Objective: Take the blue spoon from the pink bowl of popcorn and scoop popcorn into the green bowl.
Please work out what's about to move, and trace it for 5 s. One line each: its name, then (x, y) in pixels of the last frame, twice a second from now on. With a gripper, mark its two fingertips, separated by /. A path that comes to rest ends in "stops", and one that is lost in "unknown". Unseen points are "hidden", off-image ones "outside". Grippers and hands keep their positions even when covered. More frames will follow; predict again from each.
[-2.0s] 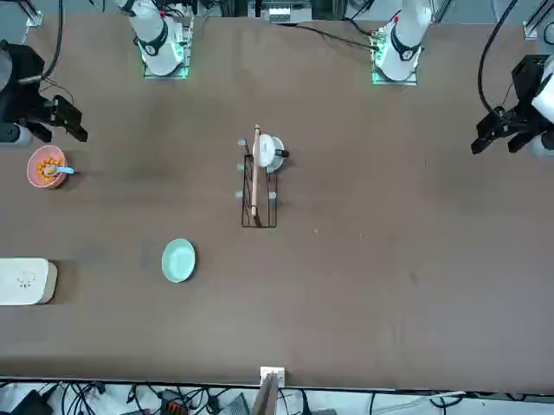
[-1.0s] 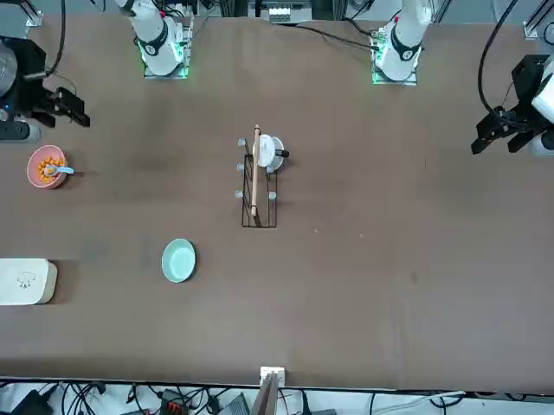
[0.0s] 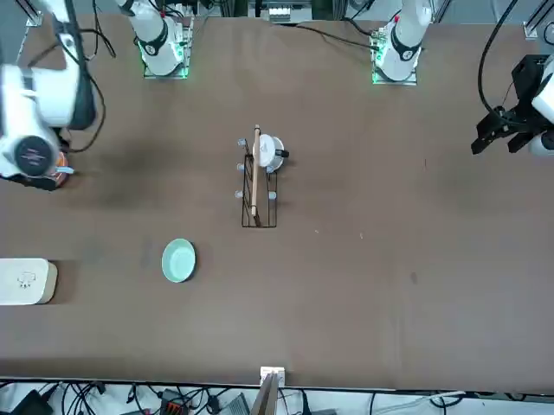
blue spoon: (59, 170) hidden (59, 170) (59, 170) (58, 170) (57, 170) (56, 169) (54, 169) (53, 169) (55, 178) (56, 188)
orange popcorn piece: hidden hidden (49, 170) (49, 170) (49, 170) (49, 170) (48, 170) (47, 170) (45, 170) (48, 180) (50, 189)
orange popcorn piece: hidden hidden (51, 169) (51, 169) (51, 169) (51, 169) (50, 169) (48, 169) (47, 169) (50, 178) (53, 188)
left gripper: (64, 154)/(42, 156) (53, 152)/(42, 154) (57, 158)/(58, 171) (58, 162)/(59, 171) (58, 164)/(58, 170) (57, 165)/(58, 170) (56, 165)/(57, 169) (54, 164)/(55, 168) (53, 163)/(54, 168) (58, 173)/(59, 177) (63, 182)/(64, 187)

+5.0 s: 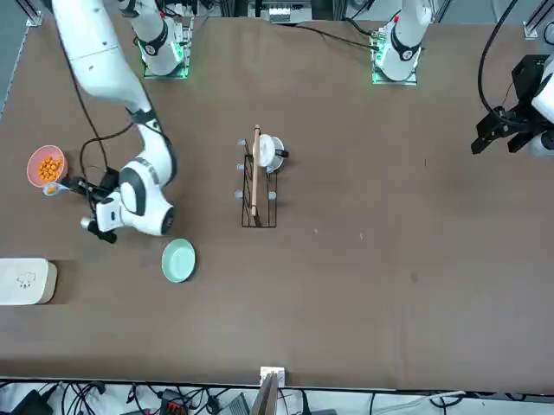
blue spoon: (56, 188) (89, 202) (121, 217) (153, 232) (174, 256) (176, 252) hidden hidden hidden hidden hidden
orange popcorn piece: (50, 189) (82, 205) (114, 221) (146, 237) (167, 265) (172, 263) (175, 270) stops
orange popcorn piece: (53, 188) (85, 203) (117, 219) (149, 234) (171, 261) (174, 256) hidden hidden (179, 256) stops
left gripper: (63, 182)/(64, 187) (95, 195)/(96, 199) (126, 207)/(129, 212) (158, 219)/(161, 225) (177, 239)/(182, 243) (177, 238)/(182, 241) (176, 237)/(181, 240) (165, 219)/(169, 222) (119, 179)/(121, 182) (65, 164)/(66, 168) (33, 156)/(36, 161)

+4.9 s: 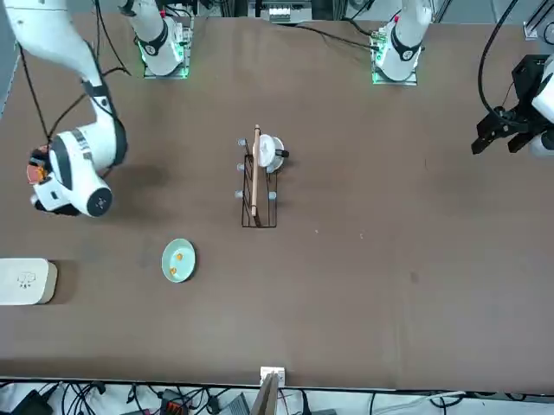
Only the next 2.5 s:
left gripper: (34, 156)/(36, 161) (31, 156)/(34, 160) (37, 156)/(40, 161) (36, 156)/(50, 163) (90, 180)/(69, 182) (105, 186)/(97, 197)

